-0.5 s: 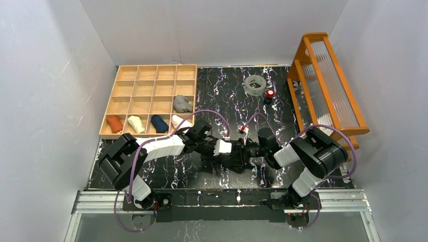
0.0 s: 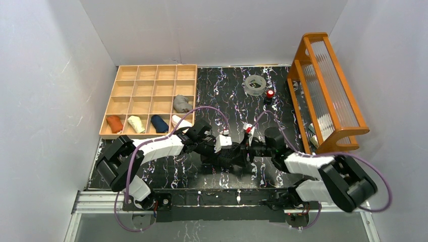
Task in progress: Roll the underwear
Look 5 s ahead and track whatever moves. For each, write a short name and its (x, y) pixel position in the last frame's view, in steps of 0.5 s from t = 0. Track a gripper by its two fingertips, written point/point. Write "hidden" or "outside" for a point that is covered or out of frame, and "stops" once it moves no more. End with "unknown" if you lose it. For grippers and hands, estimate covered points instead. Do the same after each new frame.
robot's left gripper: (218, 162)/(218, 164) (218, 164)/(219, 166) (221, 165)/(221, 167) (219, 160)/(221, 166) (214, 149)/(218, 164) (222, 149)/(221, 169) (223, 152)/(221, 171) (224, 158)/(224, 168) (228, 160)/(227, 167) stops
robot's right gripper: (229, 161)/(232, 152) (225, 170)/(226, 158) (225, 166)/(226, 161) (226, 165)/(227, 165) (228, 162)/(228, 162) (229, 161)/(229, 161) (229, 162)/(230, 161) (229, 162)/(230, 162) (231, 163)/(233, 160) (238, 150)/(247, 144) (242, 148)/(253, 140)

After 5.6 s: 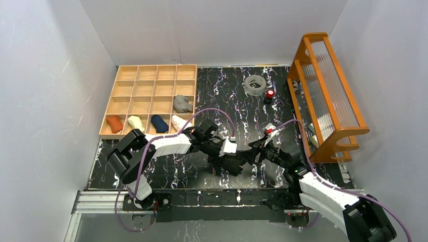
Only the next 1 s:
robot's right gripper: (239, 152)/(248, 144) (231, 171)/(233, 161) (229, 168)/(231, 159)

